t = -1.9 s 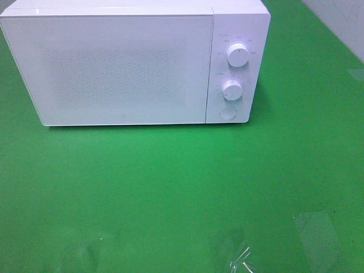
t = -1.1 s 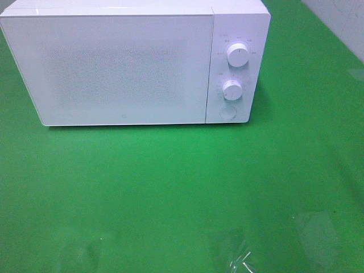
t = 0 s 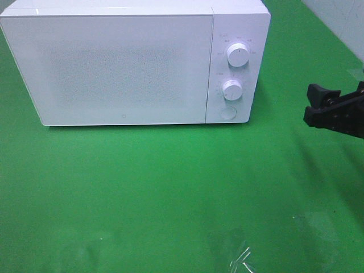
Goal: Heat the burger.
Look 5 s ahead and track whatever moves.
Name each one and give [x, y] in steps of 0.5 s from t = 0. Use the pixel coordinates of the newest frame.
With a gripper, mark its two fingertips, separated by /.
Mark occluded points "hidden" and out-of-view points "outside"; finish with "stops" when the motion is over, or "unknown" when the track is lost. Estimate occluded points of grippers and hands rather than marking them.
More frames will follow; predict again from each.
white microwave door: [116, 71] [116, 71] [116, 71] [116, 71] [116, 71] [116, 71] [116, 71] [116, 71] [116, 71] [116, 71] [106, 88]
right gripper: [309, 91]/[314, 88] [273, 115]/[278, 111] [246, 111]/[252, 108] [262, 106]/[264, 102] [251, 110]/[253, 107] [241, 115]/[242, 111] [233, 119]/[233, 115] [230, 117]/[230, 113] [227, 115]/[227, 111] [225, 114]/[226, 110] [225, 113]/[226, 109]

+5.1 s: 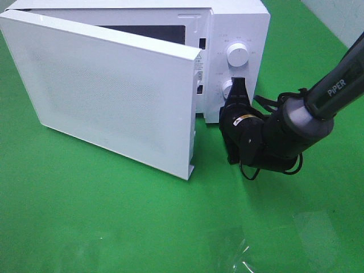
white microwave door: [104, 93] [68, 121] [47, 131] stops
right gripper: [225, 113]/[226, 109] [225, 113]/[226, 109] [224, 114]/[225, 110] [220, 121]/[221, 117] [217, 130]/[219, 127] [230, 134]/[232, 130] [240, 137]/[240, 128] [241, 138]/[232, 109] [231, 136]/[219, 90] [204, 131]/[195, 75] [175, 123]/[164, 68]

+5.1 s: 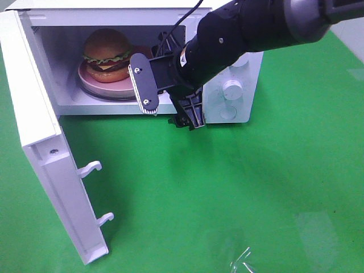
pink plate: [123, 71] [123, 71] [123, 71] [123, 71] [123, 71] [123, 71] [124, 71] [127, 73] [132, 77] [136, 83] [137, 97]
burger: [108, 56] [108, 56] [108, 56] [108, 56] [108, 56] [108, 56] [109, 56] [111, 58] [114, 62] [117, 69] [117, 84]
right gripper: [169, 121]/[158, 67] [155, 112]/[145, 62] [139, 114]/[133, 64] [131, 113]/[126, 64] [125, 113]/[123, 67] [125, 110]/[124, 74] [128, 99]/[126, 82] [132, 95]/[131, 87] [139, 97]/[137, 90] [148, 103]/[146, 95] [155, 117]/[153, 110]

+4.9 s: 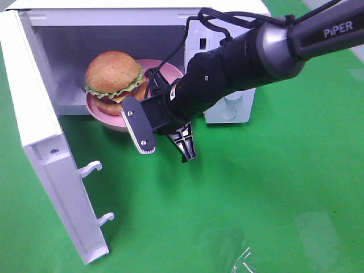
pink plate: [136, 96] [143, 107] [162, 121] [188, 134] [220, 141] [260, 144] [327, 136] [363, 136] hidden hidden [363, 191]
burger: [116, 83] [122, 92] [142, 103] [167, 112] [197, 116] [239, 115] [311, 106] [363, 101] hidden hidden hidden
right gripper: [154, 115]/[152, 108] [162, 127]/[160, 120] [184, 142]/[182, 134] [214, 157]/[212, 148] [255, 169]/[253, 160] [301, 175]/[299, 166] [359, 166]/[359, 157] [363, 169]/[363, 159] [363, 185]/[363, 176] [363, 190]/[363, 181] [355, 191]/[362, 183]

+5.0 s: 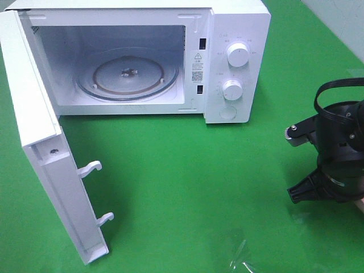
right gripper: [356, 191]/[363, 183] [344, 196]/[355, 184] [307, 188]/[351, 168] [330, 176]/[363, 162] outside outside outside outside outside outside outside

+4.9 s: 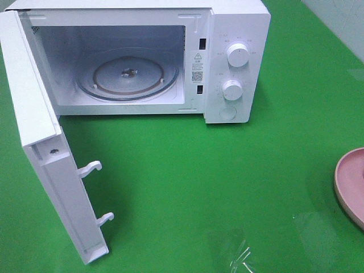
white microwave door: [47, 131] [47, 131] [47, 131] [47, 131] [47, 131] [47, 131] [69, 119] [101, 96] [113, 79] [115, 72] [116, 71]
left gripper: outside outside outside outside outside [8, 101]/[12, 104] [33, 97]/[37, 100] [72, 85]/[77, 88] [117, 68]/[122, 71] [164, 56]/[169, 59] [176, 57]/[181, 60]

